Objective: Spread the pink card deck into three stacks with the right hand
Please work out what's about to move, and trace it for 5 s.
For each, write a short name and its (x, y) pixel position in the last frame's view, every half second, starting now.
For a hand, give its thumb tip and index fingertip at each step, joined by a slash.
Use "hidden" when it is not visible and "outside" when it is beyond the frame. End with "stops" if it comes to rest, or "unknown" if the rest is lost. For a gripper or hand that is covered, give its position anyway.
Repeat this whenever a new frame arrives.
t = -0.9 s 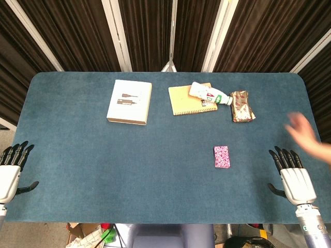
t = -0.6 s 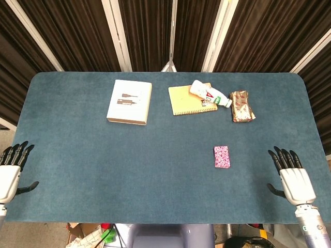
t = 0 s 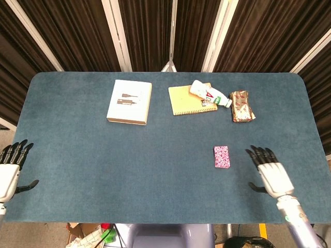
pink card stack: (222, 157) (222, 157) (222, 157) (222, 157) (222, 157) (221, 157) (222, 157) (222, 157) (221, 157) (224, 153) (238, 150)
pink card stack: (222, 157) (222, 157) (222, 157) (222, 157) (222, 157) (222, 156) (222, 156) (222, 156) (222, 156) (225, 153) (238, 149)
right robot hand: (249, 183)/(246, 150) (224, 175)/(220, 143) (217, 173)/(213, 143) (220, 171)/(216, 145) (221, 168)/(218, 144) (220, 168)/(217, 143) (222, 168)/(219, 144) (223, 168)/(221, 144) (223, 168)/(220, 144) (226, 165)/(224, 141) (240, 162)/(239, 138)

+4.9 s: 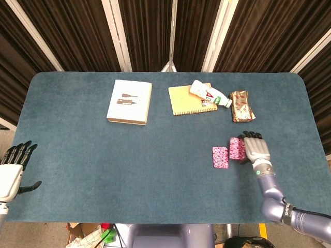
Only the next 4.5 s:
pink card stack: (238, 148) (241, 153) (237, 153) (237, 153) (237, 153) (237, 153) (240, 150) (249, 150) (255, 154) (253, 154)
right robot hand: (239, 161)/(238, 137) (242, 165)/(241, 142) (241, 166)/(241, 137) (237, 165)/(237, 137) (237, 164)/(238, 140) (237, 164)/(237, 141) (240, 162)/(241, 139) (249, 162)/(251, 139) (257, 167)/(258, 142) (259, 168)/(260, 142)

